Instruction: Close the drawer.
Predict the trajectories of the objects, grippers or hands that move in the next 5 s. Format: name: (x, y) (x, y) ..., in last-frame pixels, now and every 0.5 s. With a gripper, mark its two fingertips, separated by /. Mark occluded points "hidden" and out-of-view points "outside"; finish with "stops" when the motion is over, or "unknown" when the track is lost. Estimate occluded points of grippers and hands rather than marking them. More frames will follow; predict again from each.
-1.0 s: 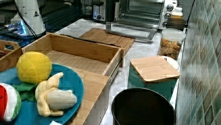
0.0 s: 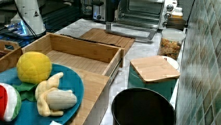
wooden drawer with black handle: (76, 57) (76, 57) (76, 57) (76, 57) (76, 57) (75, 58) (73, 60) (64, 68) (59, 73) hidden hidden
robot gripper: outside outside outside (107, 32)/(108, 31) (104, 40)/(105, 40) (98, 44)/(100, 44) (92, 46)/(94, 46) (87, 53)/(89, 53) (83, 59)/(85, 59) (80, 65)/(82, 64) (77, 70)/(79, 70)

